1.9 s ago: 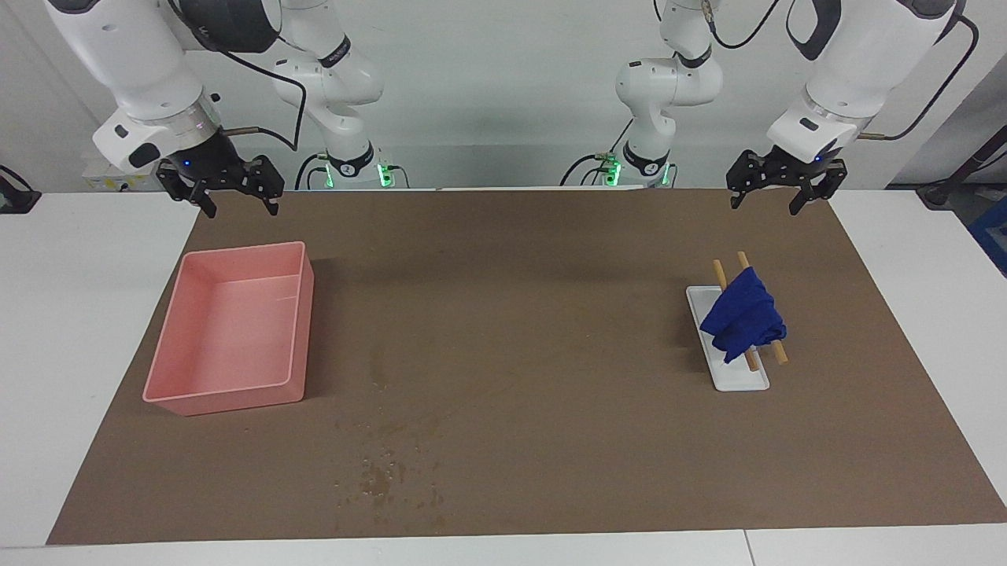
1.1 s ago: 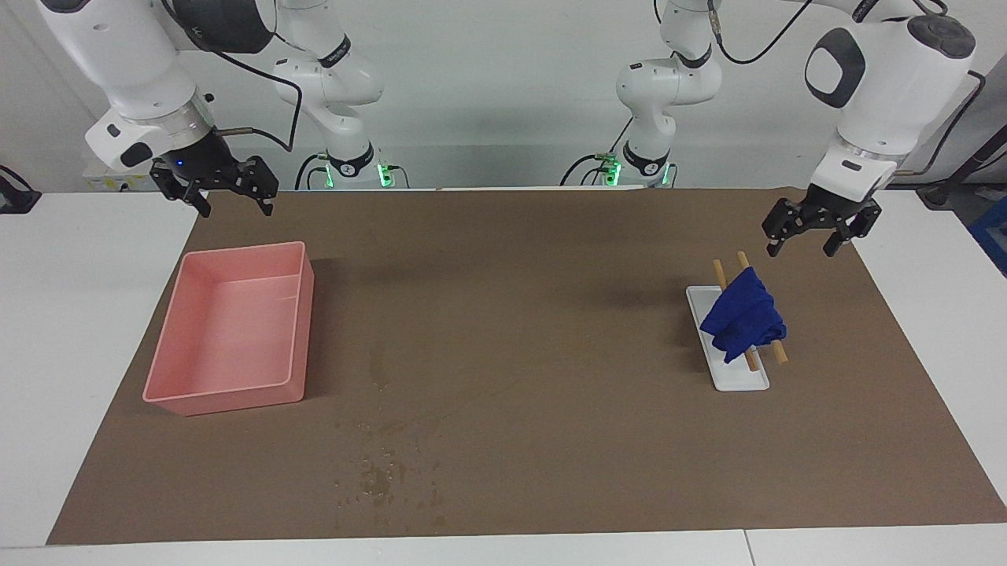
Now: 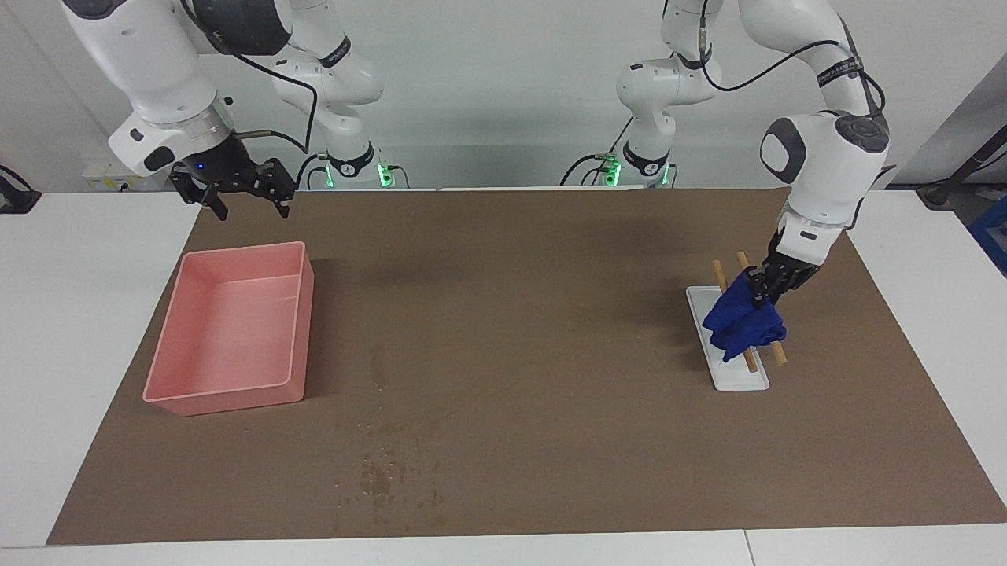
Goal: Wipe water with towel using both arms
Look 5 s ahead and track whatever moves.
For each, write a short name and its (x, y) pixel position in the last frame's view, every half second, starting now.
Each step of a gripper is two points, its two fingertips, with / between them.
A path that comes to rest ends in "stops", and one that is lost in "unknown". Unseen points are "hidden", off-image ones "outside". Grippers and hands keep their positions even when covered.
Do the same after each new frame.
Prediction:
blue towel: (744, 316) (747, 313) (724, 311) (639, 294) (557, 269) (515, 244) (505, 233) (501, 230) (498, 227) (455, 217) (418, 234)
robot's left gripper: (760, 306)/(773, 303) (755, 300)/(759, 299) (723, 290)/(725, 287) (640, 272)/(638, 268) (564, 249)/(563, 244) (520, 222)/(518, 217) (506, 205)/(505, 201) (495, 200)/(495, 196) (498, 205)/(496, 194) (569, 239)/(569, 213) (699, 267)/(721, 249)
robot's right gripper: (227, 216)/(284, 213) (289, 202)/(330, 211) (366, 194)/(390, 213) (460, 195)/(471, 222) (492, 202)/(497, 232) (496, 208)/(502, 234) (492, 210)/(499, 237) (491, 214)/(499, 234) (494, 217)/(499, 223) (455, 210)/(463, 213) (379, 239)/(390, 238)

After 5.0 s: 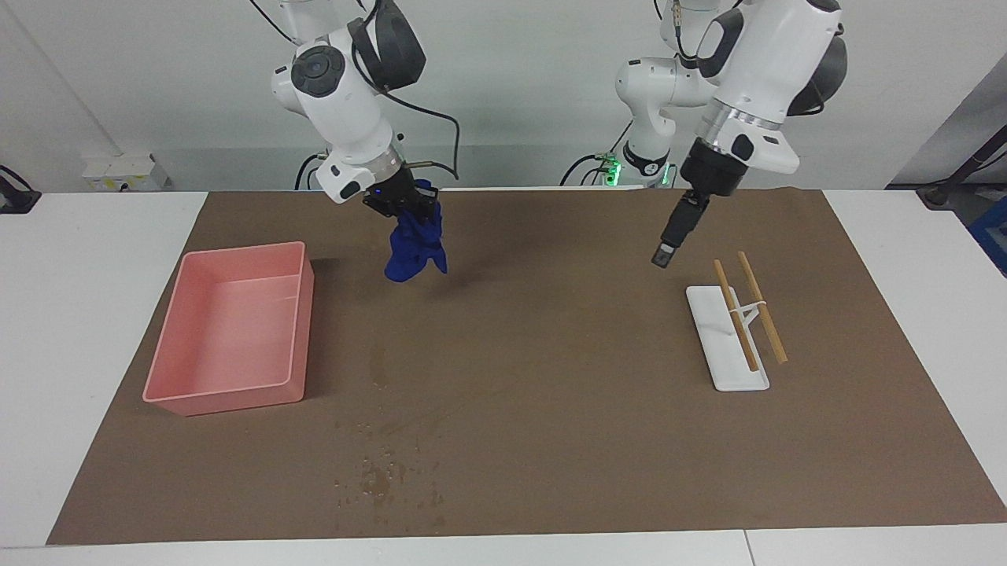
blue towel: (417, 234) (376, 279) (379, 329) (368, 356) (377, 386) (382, 368) (382, 340) (380, 297) (376, 260) (313, 250) (245, 277)
robot's left gripper: (700, 267)/(722, 249) (724, 230)/(773, 224) (724, 206)/(777, 206) stops
robot's right gripper: (378, 240)/(389, 238) (368, 266)/(379, 264) (373, 320)/(383, 318) (361, 352)/(371, 349) (377, 383)/(388, 379) (386, 372)/(396, 368) (382, 322)/(391, 318) (374, 272)/(383, 268) (368, 248)/(377, 245) (308, 209)/(320, 206) (206, 267)/(219, 262)

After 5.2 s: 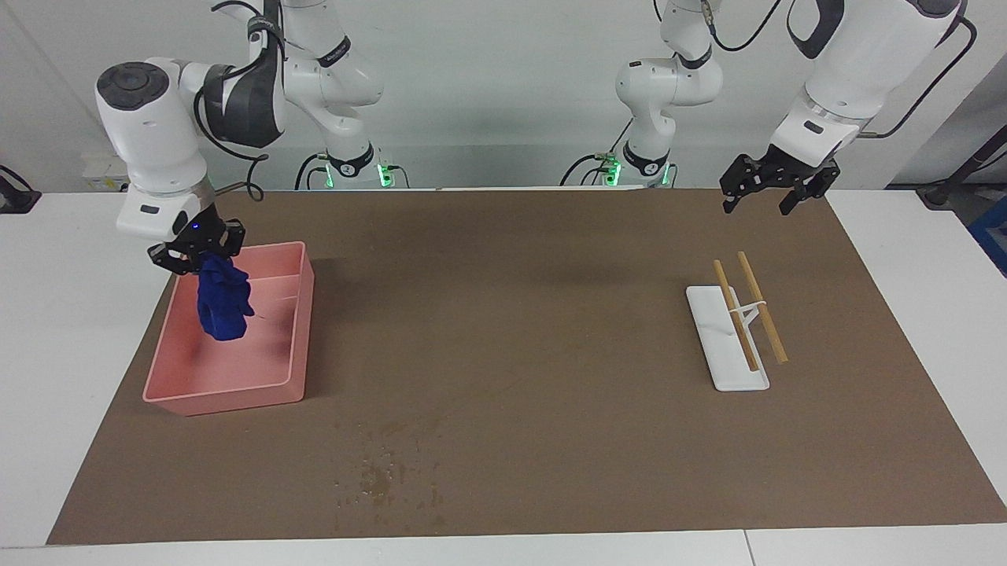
blue towel: (223, 297) (225, 307) (238, 335) stops
robot's right gripper: (206, 279)/(219, 275) (183, 290)/(227, 273) (178, 236)/(240, 219) (222, 207)/(283, 197) (233, 210)/(293, 199) (231, 210)/(292, 199) (228, 214)/(289, 203) (230, 226)/(290, 217) (228, 228)/(289, 219) stops

